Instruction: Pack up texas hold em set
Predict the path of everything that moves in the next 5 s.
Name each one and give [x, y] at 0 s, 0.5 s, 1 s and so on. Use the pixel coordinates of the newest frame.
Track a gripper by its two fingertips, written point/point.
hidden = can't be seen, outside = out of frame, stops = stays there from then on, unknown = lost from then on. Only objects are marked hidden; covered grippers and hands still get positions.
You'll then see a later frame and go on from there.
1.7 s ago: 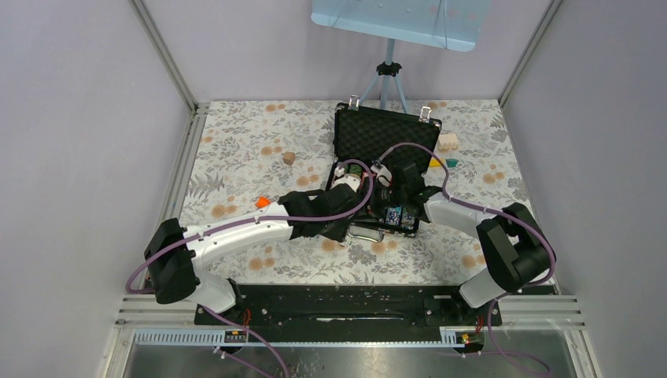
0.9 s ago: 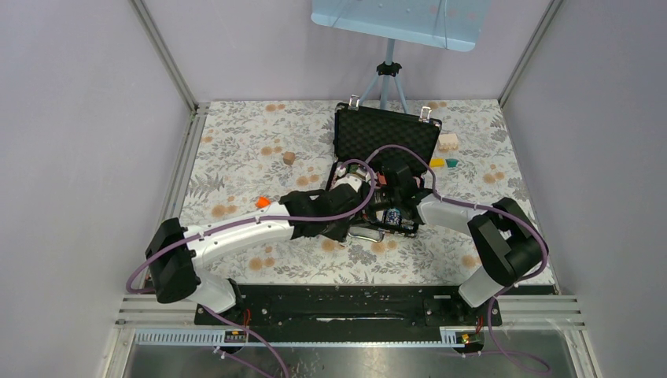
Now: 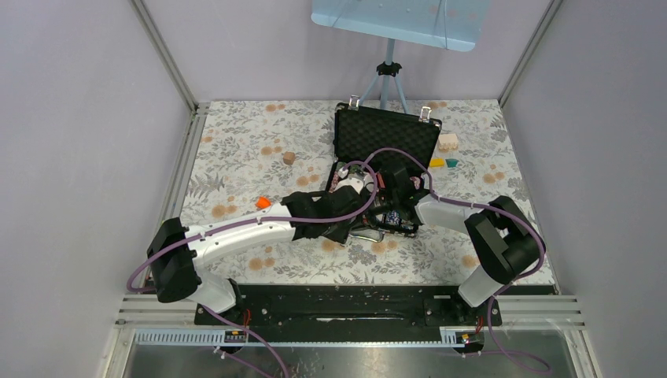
robot's left gripper: [333, 228]/[344, 233] [334, 226]/[344, 230] [306, 215]/[320, 218] [310, 212]/[327, 221] [314, 213]/[329, 227] [318, 222]/[333, 234] [333, 233]/[351, 243] [337, 234]/[353, 242] [340, 235]/[350, 241] [338, 237]/[348, 242] [332, 239]/[341, 244]
robot's right gripper: [336, 229]/[338, 230] [337, 230]/[337, 230] [345, 229]/[346, 230] [349, 230]/[350, 230] [370, 217]/[371, 218] [390, 210]/[392, 211] [393, 210]/[395, 210] [398, 207]/[399, 208] stops

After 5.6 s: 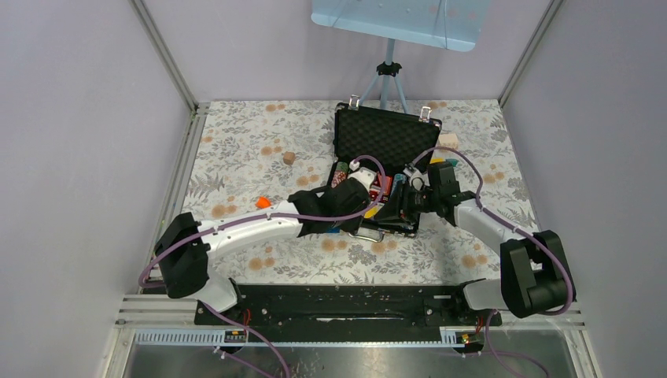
robot's left gripper: [349, 217]/[359, 222] [350, 218]/[359, 223] [352, 217]/[362, 223] [353, 216]/[363, 222] [354, 216]/[363, 222] [347, 208]/[368, 221] [298, 187]/[323, 193] [294, 187]/[318, 195] stops
robot's right gripper: [374, 217]/[378, 220] [362, 210]/[365, 214] [358, 215]/[361, 218] [356, 217]/[358, 219] [355, 218]/[355, 218] [362, 211]/[362, 211] [404, 213]/[404, 213] [402, 225]/[402, 225] [402, 223]/[402, 223] [404, 224]/[404, 224] [407, 218]/[407, 218]

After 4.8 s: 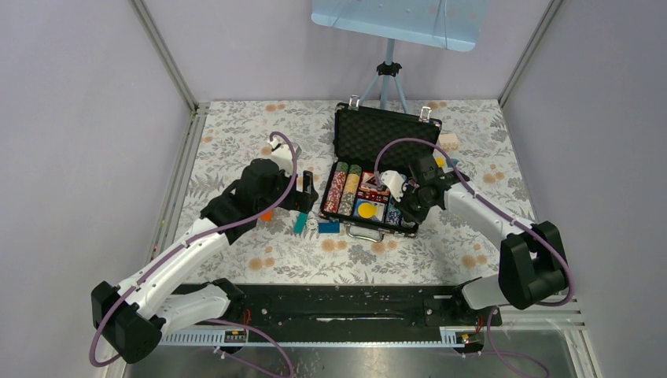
robot's left gripper: [293, 186]/[317, 194] [293, 188]/[317, 196] [295, 189]/[319, 197] [295, 189]/[319, 197] [292, 191]/[316, 197] [290, 220]/[309, 219] [308, 226]/[322, 226] [301, 226]/[315, 224] [303, 218]/[317, 217] [304, 218]/[317, 218] [310, 225]/[322, 225]
robot's right gripper: [406, 219]/[406, 219] [406, 220]/[406, 220] [406, 223]/[406, 223] [404, 223]/[407, 215] [398, 203]/[405, 191] [402, 187]/[412, 180] [403, 193]/[413, 188] stops

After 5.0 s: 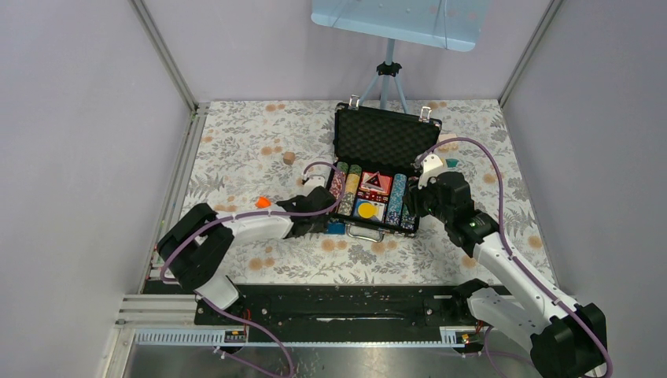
clear round dealer button: [356, 253] [356, 253] [356, 253] [356, 253] [356, 253] [356, 253] [356, 253] [356, 253] [356, 253] [358, 255] [375, 269]
robot's right gripper: [402, 198]/[412, 193] [402, 198]/[412, 193] [402, 198]/[412, 193] [402, 198]/[412, 194] [401, 199]/[410, 194] [401, 200]/[411, 195] [400, 200]/[410, 195] [400, 200]/[410, 195] [399, 199]/[409, 194] [394, 200]/[405, 196] [382, 196]/[391, 194]

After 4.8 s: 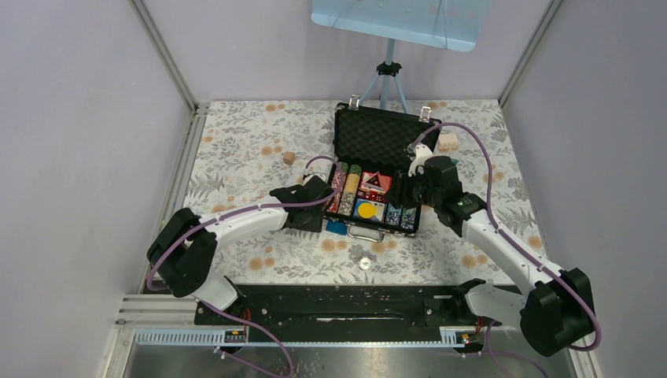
clear round dealer button: [365, 263] [386, 276] [387, 276] hidden hidden hidden hidden hidden hidden hidden hidden
robot's left gripper: [308, 226]/[316, 227] [306, 222]/[323, 225] [280, 200]/[311, 199] [271, 198]/[301, 194] [269, 195]/[299, 192] [270, 195]/[300, 192] [270, 195]/[300, 193] [270, 196]/[300, 193] [276, 197]/[304, 194] [318, 210]/[332, 201] [346, 216]/[355, 207]
robot's right gripper: [384, 196]/[393, 193] [389, 200]/[399, 199] [392, 217]/[410, 219] [378, 272]/[399, 270] [378, 278]/[396, 276] [376, 277]/[393, 275] [378, 277]/[391, 276] [379, 274]/[391, 273] [373, 261]/[385, 258] [379, 238]/[390, 233] [369, 224]/[380, 218]

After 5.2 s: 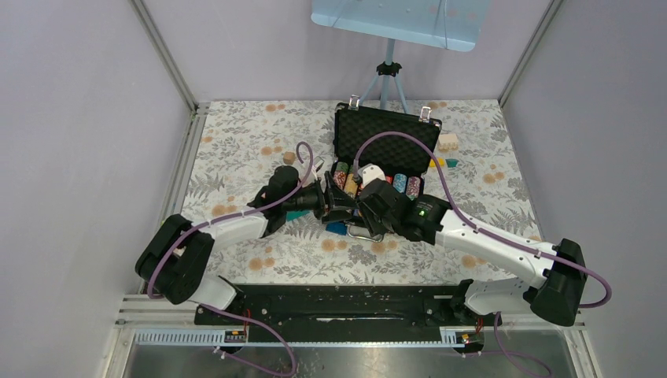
robot's left gripper: [352, 215]/[360, 205] [357, 210]/[362, 200] [356, 216]/[362, 207] [358, 214]/[364, 205] [363, 217]/[367, 211] [364, 218]/[367, 212] [359, 215]/[363, 209] [334, 197]/[345, 193] [314, 197]/[327, 194] stops
robot's right gripper: [368, 222]/[378, 216] [366, 221]/[376, 214] [364, 218]/[374, 210] [361, 220]/[371, 212] [360, 218]/[370, 210] [362, 217]/[369, 211] [372, 207]/[385, 200] [408, 193]/[421, 199] [412, 174]/[421, 183] stops

